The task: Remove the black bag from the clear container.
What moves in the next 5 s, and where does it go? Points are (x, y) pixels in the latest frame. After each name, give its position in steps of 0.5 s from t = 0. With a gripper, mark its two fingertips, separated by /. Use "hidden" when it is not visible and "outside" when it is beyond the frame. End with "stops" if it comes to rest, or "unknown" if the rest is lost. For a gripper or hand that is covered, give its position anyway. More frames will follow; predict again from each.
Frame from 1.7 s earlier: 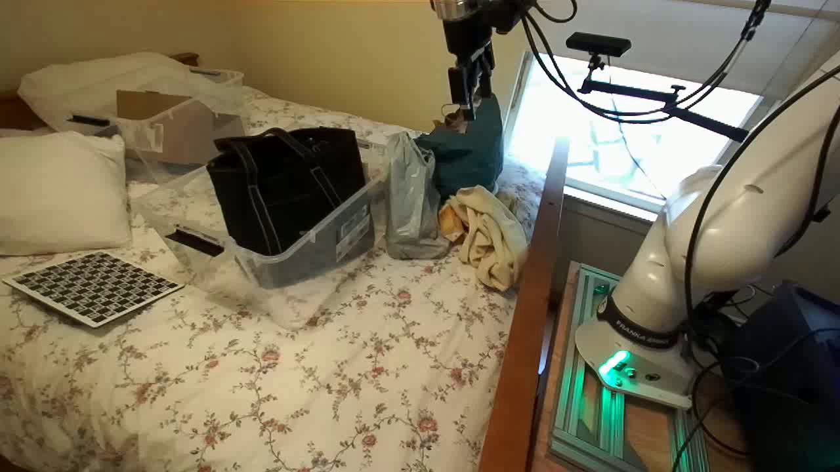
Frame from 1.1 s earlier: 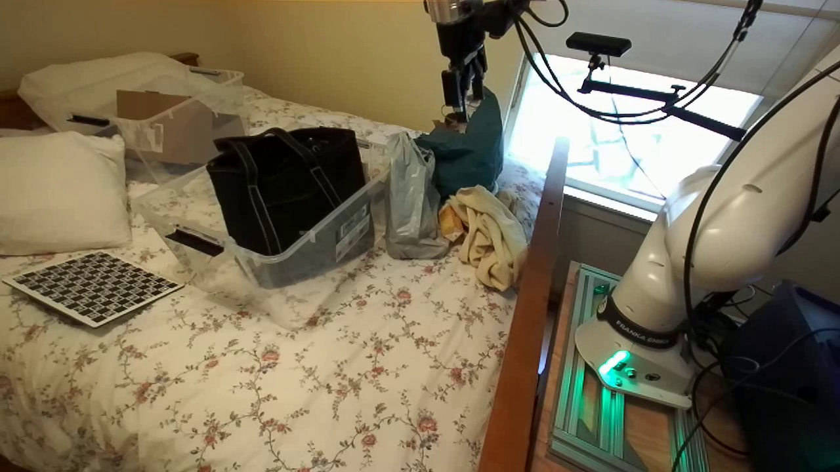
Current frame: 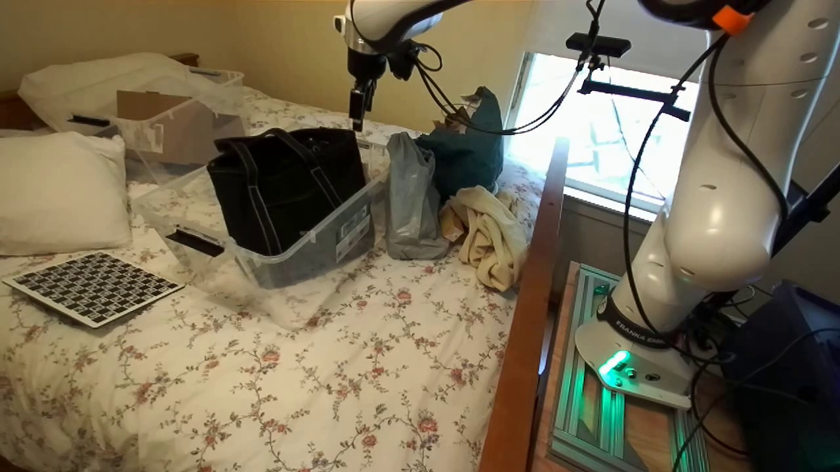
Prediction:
gripper: (367, 109)/(358, 128) (363, 111)/(353, 130) (333, 128)/(321, 147) (320, 133)/(306, 150) (313, 146)/(298, 160) (296, 159)/(289, 162) (285, 158)/(284, 158) (281, 153)/(278, 153) (295, 157)/(287, 162) (289, 169)/(285, 170) (284, 159)/(284, 159)

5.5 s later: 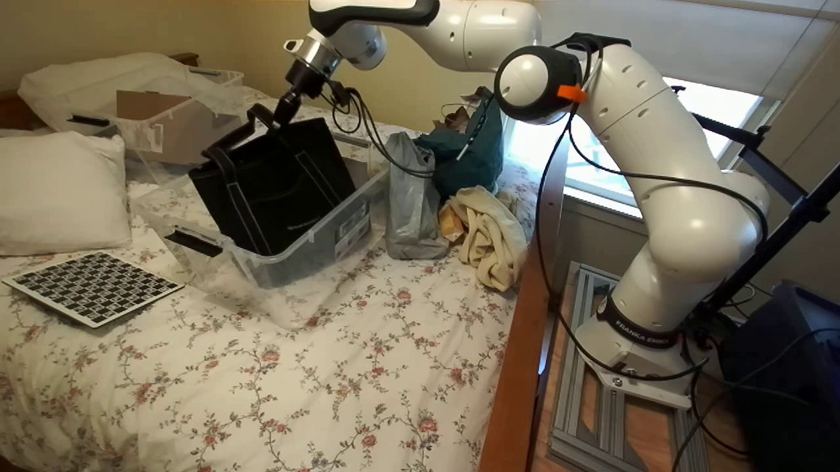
black tote bag: (276, 190) (260, 186) (249, 180) (246, 168) (246, 152) (255, 132) (262, 121) (266, 110) (277, 107) (291, 113) (285, 115)
gripper: (273, 139)/(273, 139) (261, 117)/(260, 117) (250, 98)/(249, 99) (235, 68)/(235, 69) (223, 24)/(222, 25) outside outside outside outside outside outside

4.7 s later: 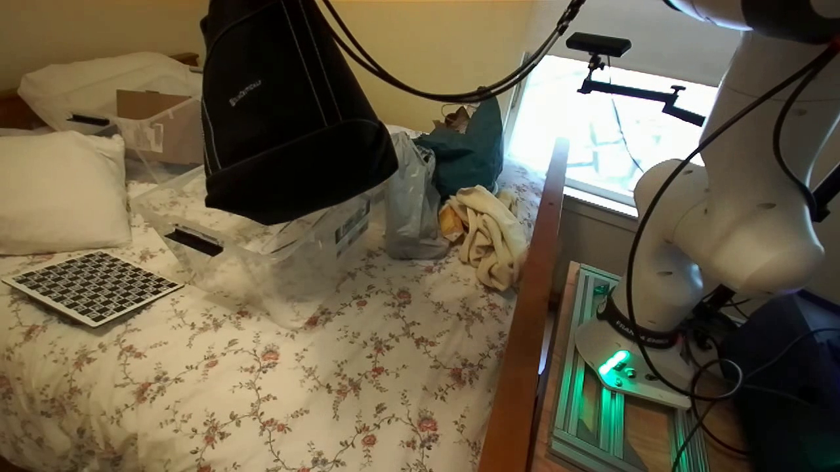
black tote bag: (290, 115) (286, 116) (323, 119) (313, 123) (302, 127) (296, 128) (336, 121) (337, 119) (355, 116) (373, 112) (386, 107)

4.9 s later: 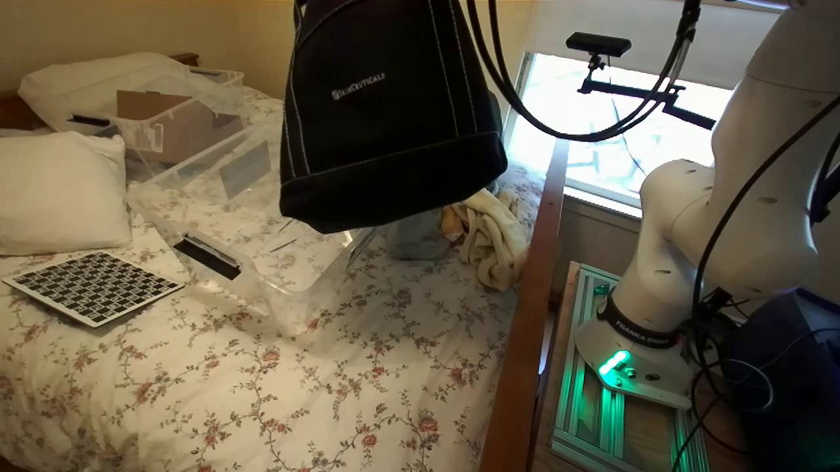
black tote bag: (387, 109) (382, 102) (377, 95) (375, 87) (408, 67) (413, 69) (424, 68) (416, 60) (407, 63) (398, 71) (386, 88)

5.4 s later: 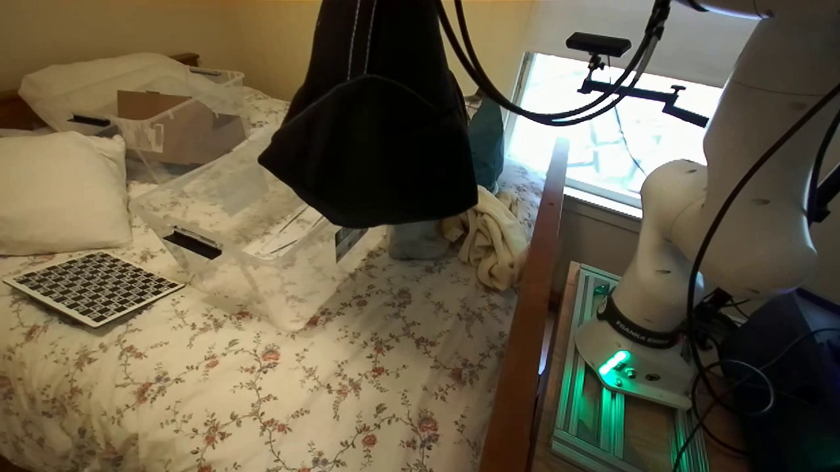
black tote bag: (374, 111) (376, 138) (390, 163) (389, 179) (391, 192) (390, 203) (391, 211) (396, 236) (408, 292) (411, 308) (411, 308)
gripper: outside outside outside outside outside (372, 4)/(375, 6) (375, 15)/(379, 17) (367, 4)/(397, 21) outside/(408, 15) outside/(397, 7) outside/(380, 10)

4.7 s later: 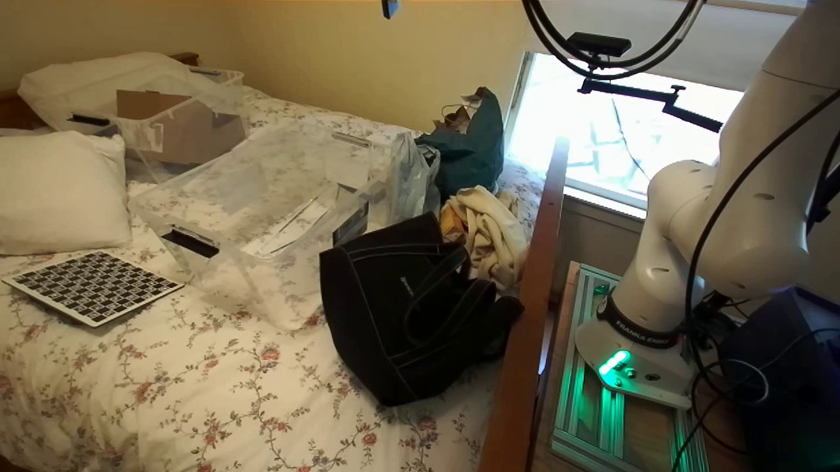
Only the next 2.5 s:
gripper: outside/(388, 5) outside/(385, 10) outside/(389, 12) outside/(371, 18) (302, 25)/(398, 47) (342, 81)/(427, 75)

